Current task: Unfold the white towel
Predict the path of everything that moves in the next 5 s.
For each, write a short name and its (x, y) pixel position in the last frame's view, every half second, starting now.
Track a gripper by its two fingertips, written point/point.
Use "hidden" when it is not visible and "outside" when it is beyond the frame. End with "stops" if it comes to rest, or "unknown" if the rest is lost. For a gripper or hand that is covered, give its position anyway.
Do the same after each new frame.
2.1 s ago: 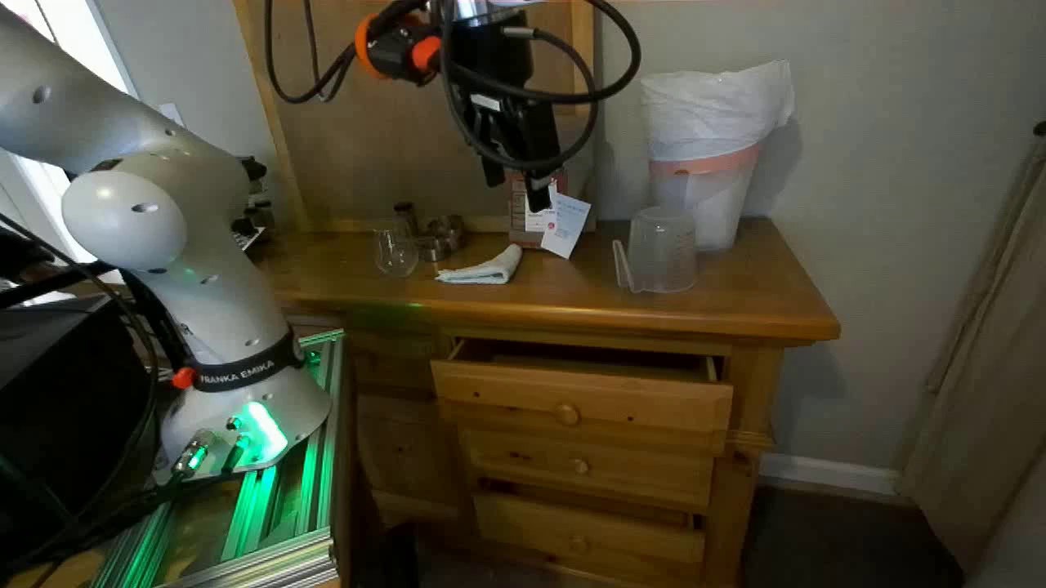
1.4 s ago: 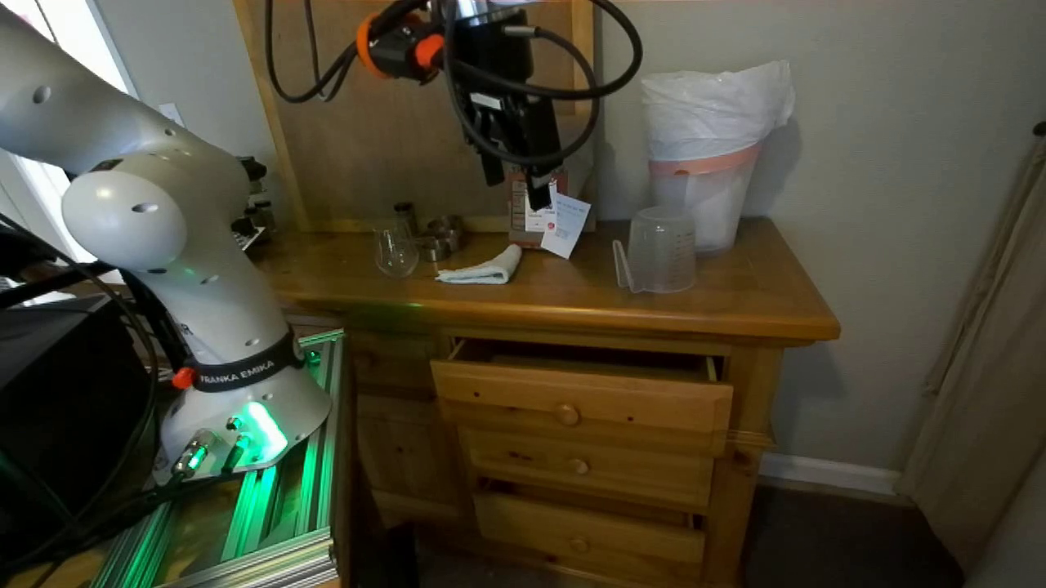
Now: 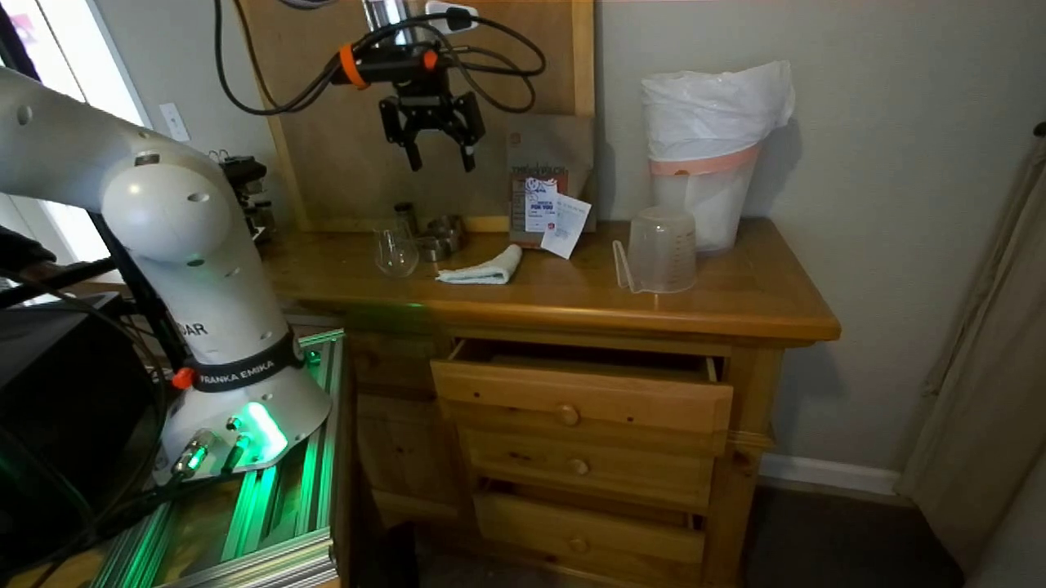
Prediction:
gripper: (469, 170)/(421, 170) (437, 181)/(389, 183) (449, 207)/(405, 213) (454, 210)/(411, 217) (465, 217)/(423, 227) (469, 244)/(427, 253) (464, 260)/(431, 267) (463, 265)/(437, 272) (456, 273)/(452, 274) (457, 268)/(454, 269) (471, 248)/(468, 249)

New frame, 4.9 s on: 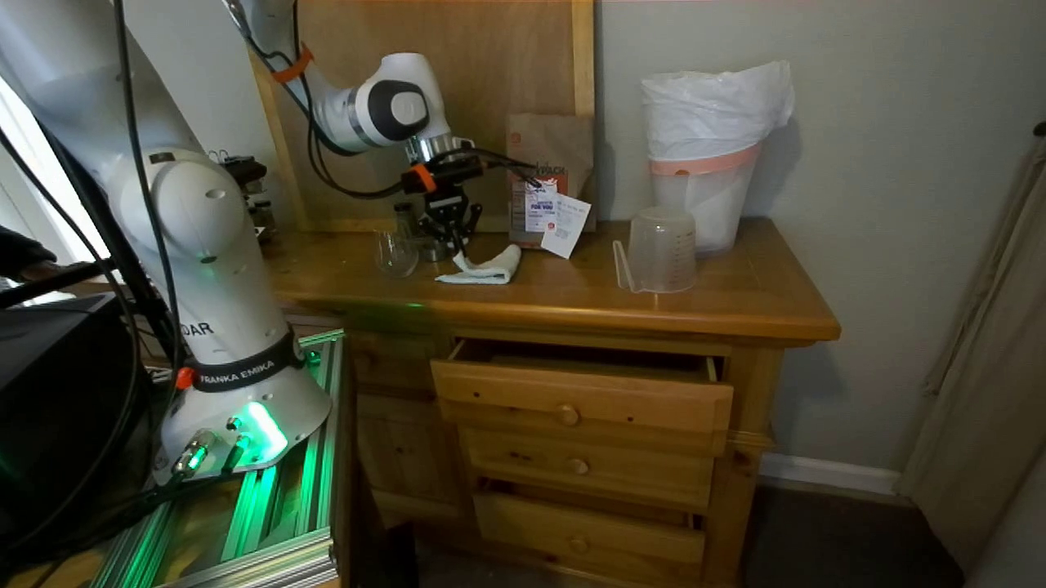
white towel: (485, 268) (497, 262) (509, 256) (515, 256) (522, 264) stops
gripper: (464, 256)/(462, 257) (493, 224)/(490, 225) (532, 204)/(530, 206) (554, 204)/(551, 206) (574, 202)/(556, 213) (569, 210)/(532, 227) (542, 235)/(508, 243) (520, 260)/(506, 262) (497, 273)/(496, 273) (484, 284)/(483, 284) (476, 288)/(475, 288)

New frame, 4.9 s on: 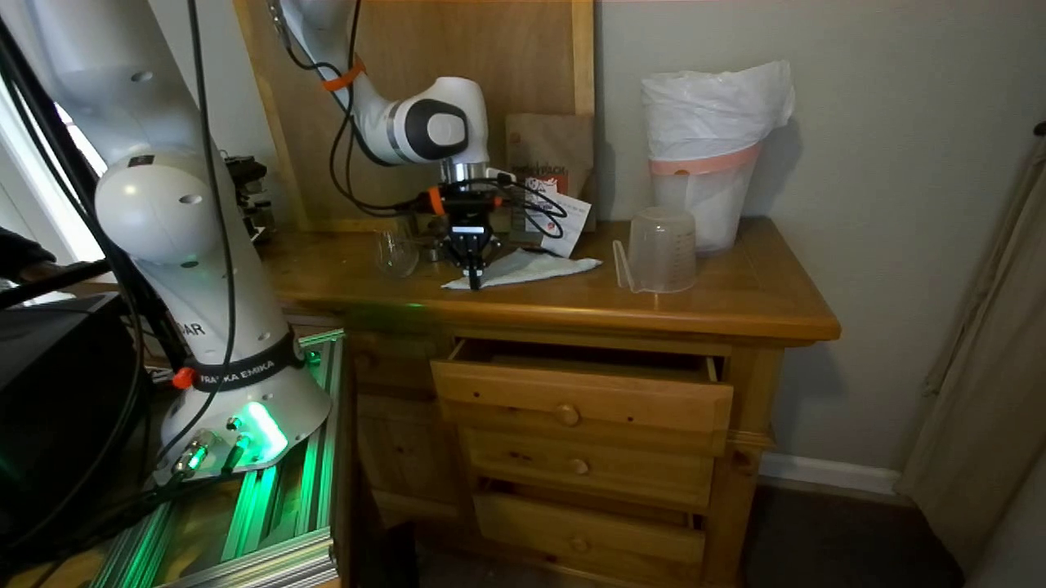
gripper: (478, 288)/(476, 288) (471, 289)/(468, 289) (483, 250)/(457, 250) (487, 224)/(446, 225) (483, 230)/(445, 228) (488, 242)/(457, 236) (501, 251)/(478, 243) (508, 255)/(491, 249) (510, 256)/(495, 251) stops

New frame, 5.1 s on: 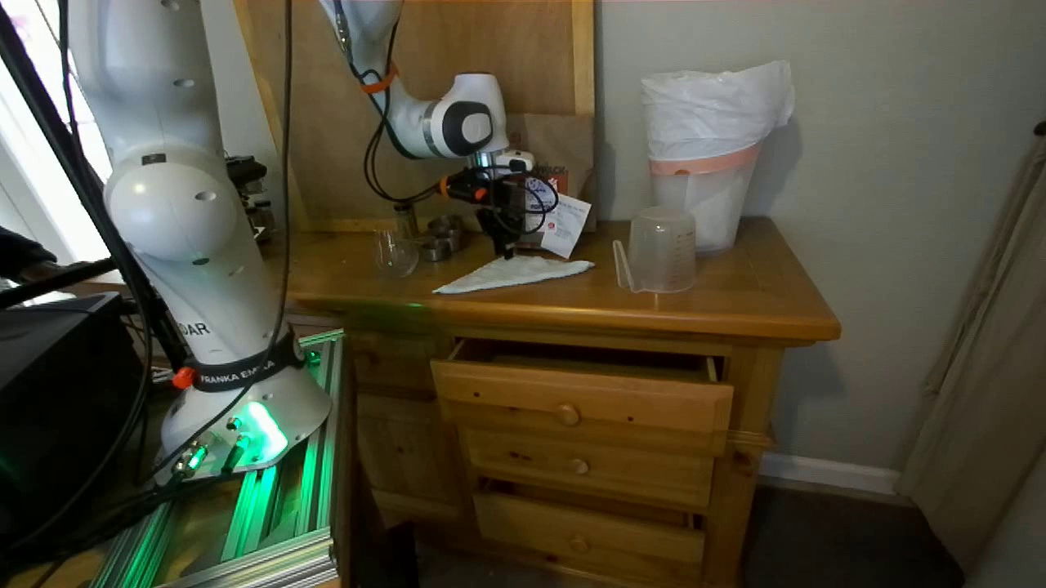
gripper: (510, 258)/(501, 255) (510, 258)/(505, 256) (509, 257)/(508, 257) (512, 255)/(512, 255) (516, 248)/(515, 248) (519, 245)/(518, 245) (527, 249)/(527, 249) (539, 253)/(539, 253) (538, 253)/(538, 253) (531, 261)/(529, 260) (544, 267)/(538, 261)

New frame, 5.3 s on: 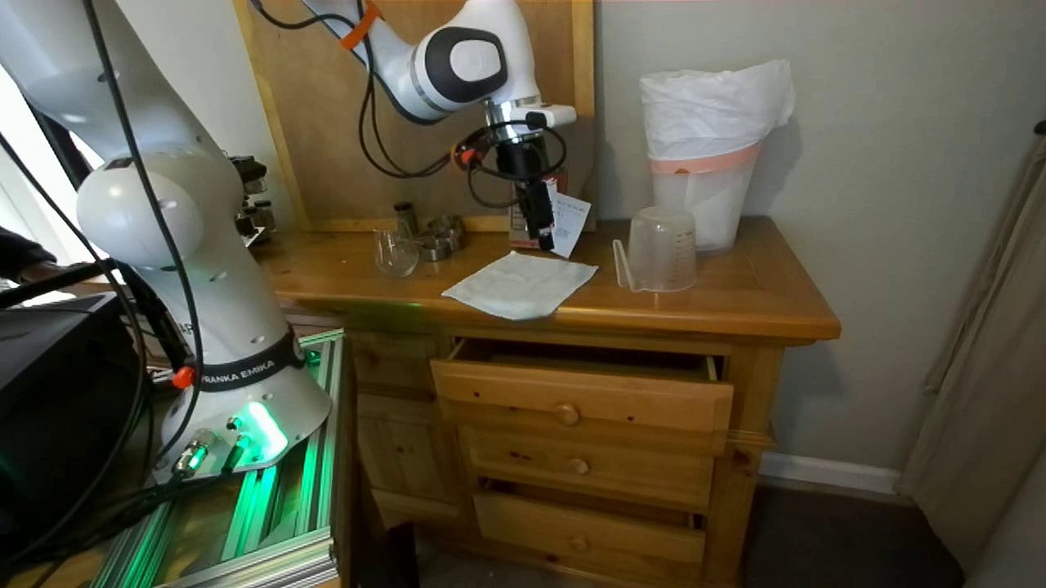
gripper: (549, 249)/(538, 239) (537, 234)/(524, 220) (520, 233)/(510, 226) (508, 247)/(507, 247) (504, 261)/(503, 261) (500, 268)/(500, 268) (493, 267)/(493, 267) (488, 265)/(487, 265) (486, 265)/(486, 265) (487, 264)/(484, 263) (505, 247)/(487, 241)

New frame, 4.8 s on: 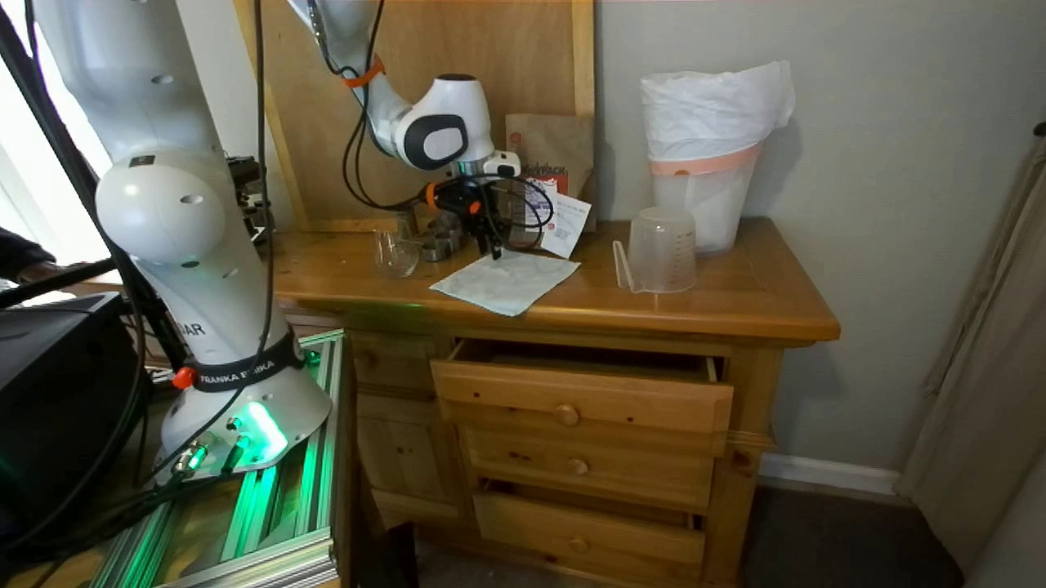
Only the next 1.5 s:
gripper: (497, 258)/(485, 254) (510, 229)/(484, 219) (504, 191)/(474, 179) (485, 165)/(453, 158)

